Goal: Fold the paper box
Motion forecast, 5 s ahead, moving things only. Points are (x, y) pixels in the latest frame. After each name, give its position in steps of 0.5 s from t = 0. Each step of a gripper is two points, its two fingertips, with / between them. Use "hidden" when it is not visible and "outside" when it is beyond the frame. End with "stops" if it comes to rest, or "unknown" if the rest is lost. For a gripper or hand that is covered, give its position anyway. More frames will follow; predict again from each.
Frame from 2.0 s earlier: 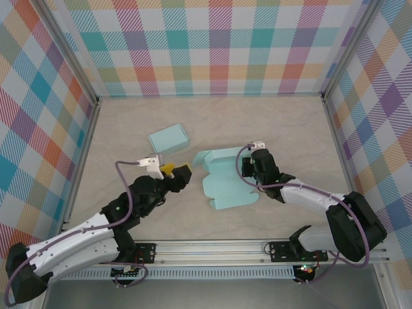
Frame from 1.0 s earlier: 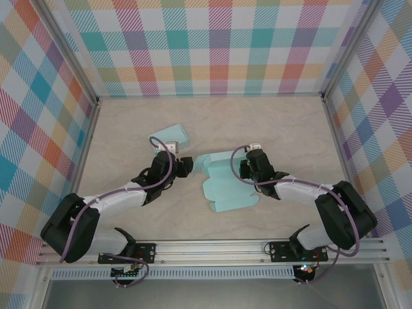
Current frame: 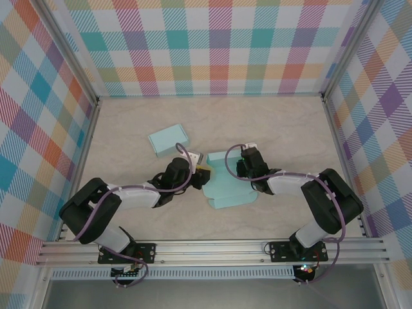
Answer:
light blue paper box: (230, 179) (228, 179) (225, 178) (219, 177) (215, 177) (213, 179) (210, 181) (212, 181) (219, 177) (225, 173) (224, 174)
robot's left gripper: (204, 169)/(209, 171) (206, 170)/(213, 173) (202, 165)/(208, 168) (199, 161)/(200, 161) (194, 156)/(195, 156) (188, 158)/(194, 157) (184, 161)/(199, 160) (162, 163)/(185, 160) (162, 166)/(186, 165) (159, 165)/(182, 164) (156, 167)/(178, 164)
robot's right gripper: (242, 162)/(243, 162) (241, 162)/(242, 162) (237, 163)/(238, 163) (234, 165)/(236, 165) (229, 166)/(230, 166) (226, 168)/(227, 168) (226, 168)/(227, 168) (231, 173)/(232, 173) (236, 177)/(238, 177) (240, 169)/(241, 169) (238, 170)/(240, 169)

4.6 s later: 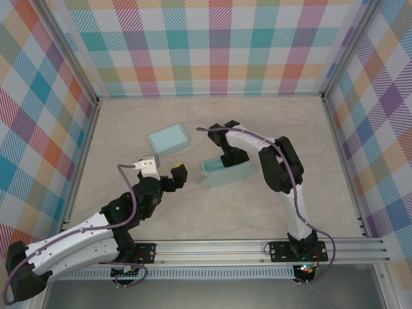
light blue paper box: (227, 172) (223, 175) (220, 178) (220, 178) (220, 178) (219, 178) (218, 177) (232, 173) (234, 170) stops
robot's left gripper: (158, 165)/(181, 163) (156, 167)/(179, 165) (154, 170)/(178, 167) (155, 165)/(176, 161) (165, 162)/(182, 161) (174, 166)/(185, 166) (179, 169)/(189, 168) (202, 184)/(212, 185) (193, 171)/(209, 173) (185, 146)/(200, 156) (207, 141)/(215, 155)
robot's right gripper: (240, 169)/(241, 169) (238, 170)/(239, 170) (228, 171)/(240, 163) (221, 146)/(244, 136) (260, 157)/(286, 160) (251, 189)/(266, 194) (241, 185)/(248, 188) (235, 158)/(243, 161) (255, 149)/(277, 155) (272, 156)/(295, 165) (273, 162)/(294, 170)

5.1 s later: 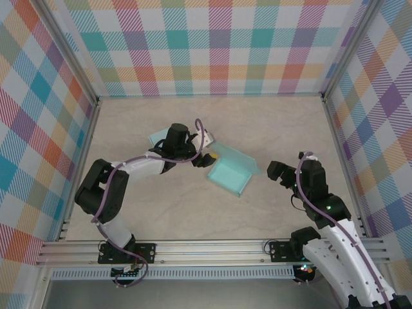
light blue paper box: (233, 169) (233, 169) (232, 168) (231, 166) (229, 164) (225, 163) (220, 162) (221, 161) (222, 161) (223, 162) (224, 165)
robot's left gripper: (208, 142)/(215, 155) (212, 142)/(218, 155) (217, 140)/(220, 148) (217, 144)/(218, 147) (212, 151)/(212, 151) (206, 154)/(206, 154) (200, 155)/(200, 155) (200, 155)/(200, 155) (201, 157)/(201, 157) (205, 156)/(205, 156) (205, 159)/(205, 159)
robot's right gripper: (273, 164)/(295, 172) (257, 167)/(273, 169) (253, 169)/(266, 169) (251, 169)/(260, 168) (249, 163)/(254, 162) (241, 157)/(245, 156) (235, 150)/(241, 150) (236, 148)/(244, 148) (239, 148)/(243, 148) (236, 150)/(239, 150) (237, 153)/(237, 153)

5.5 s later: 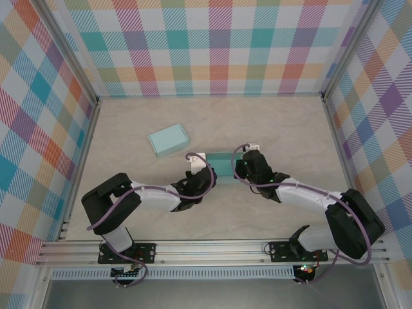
light blue paper box: (225, 168) (222, 172) (219, 175) (218, 176) (216, 174) (217, 174) (216, 180) (217, 182) stops
robot's left gripper: (206, 165)/(206, 165) (205, 170)/(205, 170) (199, 179)/(212, 181) (187, 185)/(207, 187) (165, 176)/(184, 175) (186, 162)/(198, 162) (192, 159)/(205, 160) (184, 172)/(200, 173) (182, 179)/(197, 179) (183, 181)/(196, 180) (184, 175)/(197, 174)
robot's right gripper: (238, 162)/(239, 162) (238, 166)/(239, 166) (236, 169)/(236, 169) (236, 169)/(236, 169) (233, 177)/(235, 176) (234, 188)/(242, 186) (232, 188)/(250, 183) (225, 173)/(248, 171) (227, 182)/(246, 182) (226, 185)/(242, 186) (222, 179)/(241, 182)

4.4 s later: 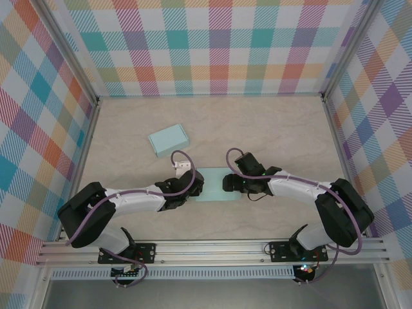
light blue paper box: (215, 184) (215, 184) (214, 183) (211, 182) (209, 179) (210, 177) (215, 173) (219, 172) (222, 171) (226, 170) (223, 174)
robot's left gripper: (183, 181)/(196, 180) (183, 176)/(197, 175) (189, 181)/(198, 180) (192, 177)/(193, 177) (189, 176)/(190, 176) (185, 178)/(188, 178) (181, 172)/(193, 171) (194, 167)/(207, 186) (205, 174)/(212, 194) (210, 169)/(215, 186) (210, 173)/(213, 182)
robot's right gripper: (226, 185)/(242, 186) (223, 180)/(242, 182) (220, 183)/(238, 188) (219, 180)/(234, 187) (214, 176)/(225, 182) (213, 178)/(218, 182) (217, 173)/(221, 177) (233, 169)/(237, 175) stops

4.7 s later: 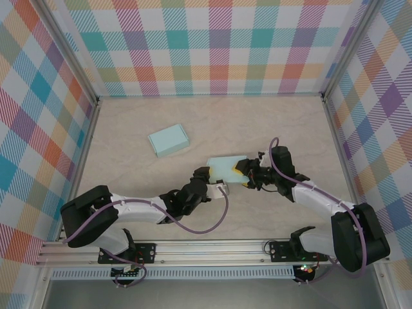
light blue paper box: (228, 170) (220, 176) (212, 182) (210, 184) (210, 184) (210, 184) (210, 185) (210, 185) (213, 184) stops
robot's left gripper: (211, 169)/(215, 182) (208, 176)/(210, 184) (197, 182)/(198, 190) (198, 187)/(199, 194) (198, 175)/(201, 192) (186, 165)/(195, 186) (166, 170)/(179, 175) (171, 176)/(183, 180) (177, 174)/(190, 180) (174, 173)/(188, 178) (185, 176)/(195, 181)
robot's right gripper: (233, 169)/(236, 177) (231, 169)/(235, 178) (237, 164)/(245, 174) (239, 166)/(249, 169) (235, 171)/(245, 172) (232, 170)/(242, 168) (229, 172)/(239, 169) (227, 173)/(237, 168) (226, 174)/(235, 170) stops

